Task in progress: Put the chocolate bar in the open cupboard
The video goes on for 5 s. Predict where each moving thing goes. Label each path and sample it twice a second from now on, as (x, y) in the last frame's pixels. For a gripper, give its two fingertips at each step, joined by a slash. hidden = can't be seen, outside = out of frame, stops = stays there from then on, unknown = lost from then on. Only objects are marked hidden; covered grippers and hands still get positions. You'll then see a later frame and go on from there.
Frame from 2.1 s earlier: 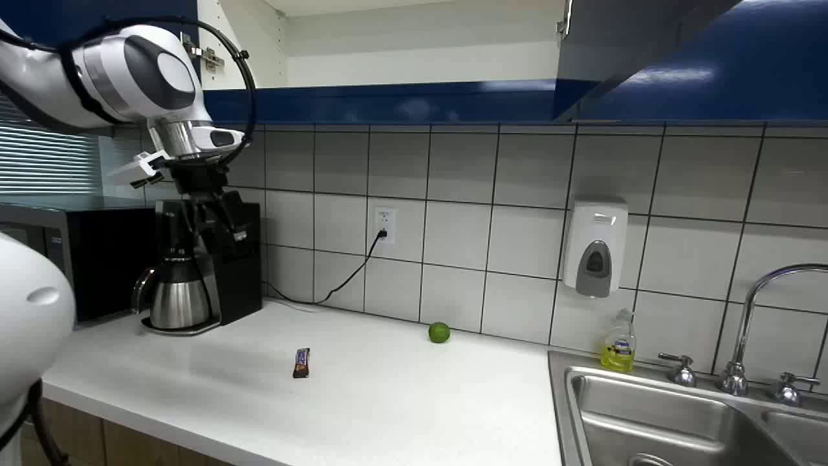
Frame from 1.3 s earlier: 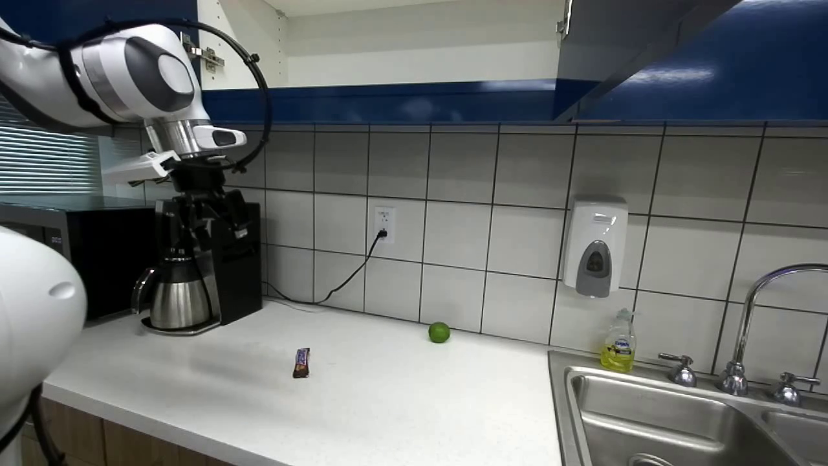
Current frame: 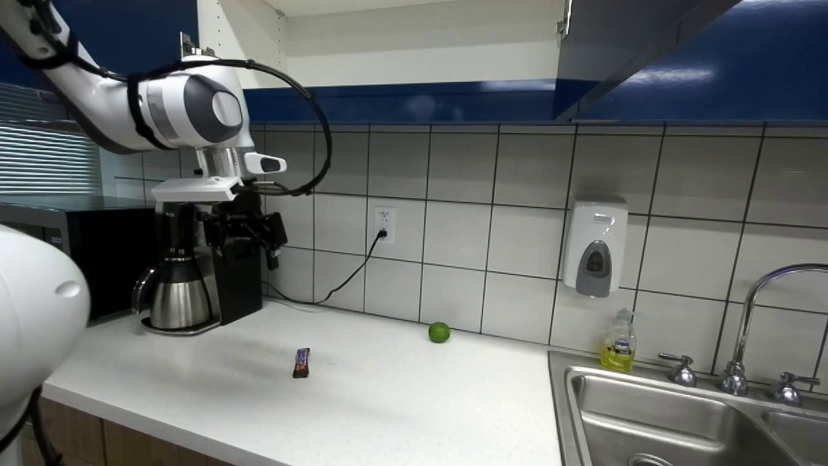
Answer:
gripper: (274, 268)/(233, 268) (283, 278)/(244, 277) (293, 289)/(255, 287) (304, 299)/(267, 297) (313, 316)/(276, 313) (316, 324)/(280, 324) (313, 340)/(276, 340) (313, 349)/(276, 349) (315, 354)/(278, 354) stops

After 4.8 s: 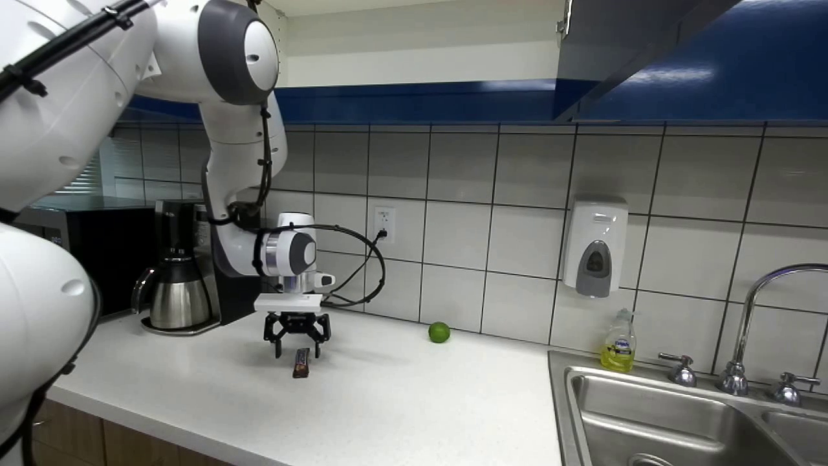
brown wrapped chocolate bar: (301, 362) (301, 362) (300, 362) (299, 362) (298, 362) (298, 350) (291, 346) (280, 342) (271, 335) (266, 306) (261, 277)
gripper: (316, 356)/(280, 357) (317, 355)/(281, 358) (314, 357)/(286, 360) (305, 363)/(295, 364) (305, 361)/(295, 362) (305, 348)/(296, 349) (299, 345)/(289, 345) (289, 343)/(279, 343) (280, 338)/(269, 338) (275, 317)/(264, 317) (271, 284)/(260, 284)

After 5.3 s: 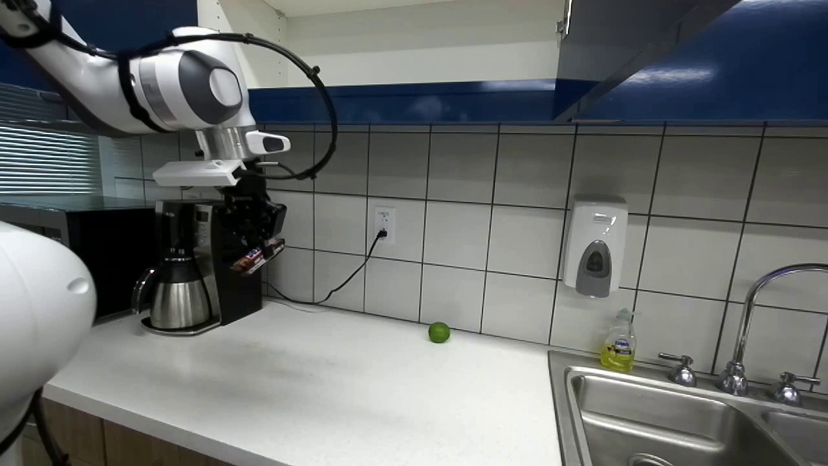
brown wrapped chocolate bar: (257, 258) (261, 198) (259, 133) (267, 88) (277, 46) (297, 41) (319, 50) (328, 56) (338, 62) (346, 71) (345, 83)
gripper: (269, 256)/(258, 256) (271, 198)/(260, 198) (270, 131)/(261, 132) (271, 73)/(262, 74) (285, 35)/(276, 38) (310, 39)/(302, 42) (329, 50)/(321, 52) (337, 55)/(329, 57) (346, 62)/(338, 63) (354, 71)/(347, 72) (361, 76)/(349, 77)

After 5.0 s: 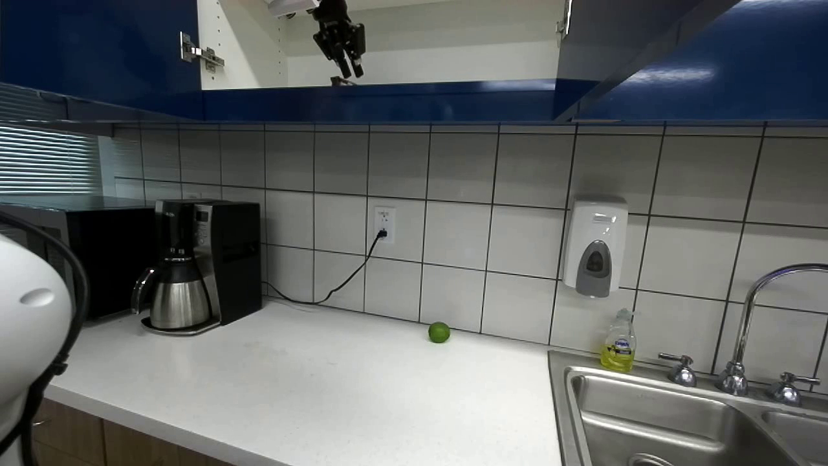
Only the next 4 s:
gripper: (361, 76)/(349, 77) (368, 75)/(343, 78) (368, 74)/(342, 76) (363, 62)/(337, 65) (351, 52)/(324, 56) (329, 45)/(297, 51) (308, 65)/(273, 71) (287, 125)/(252, 127) (280, 199)/(243, 199)

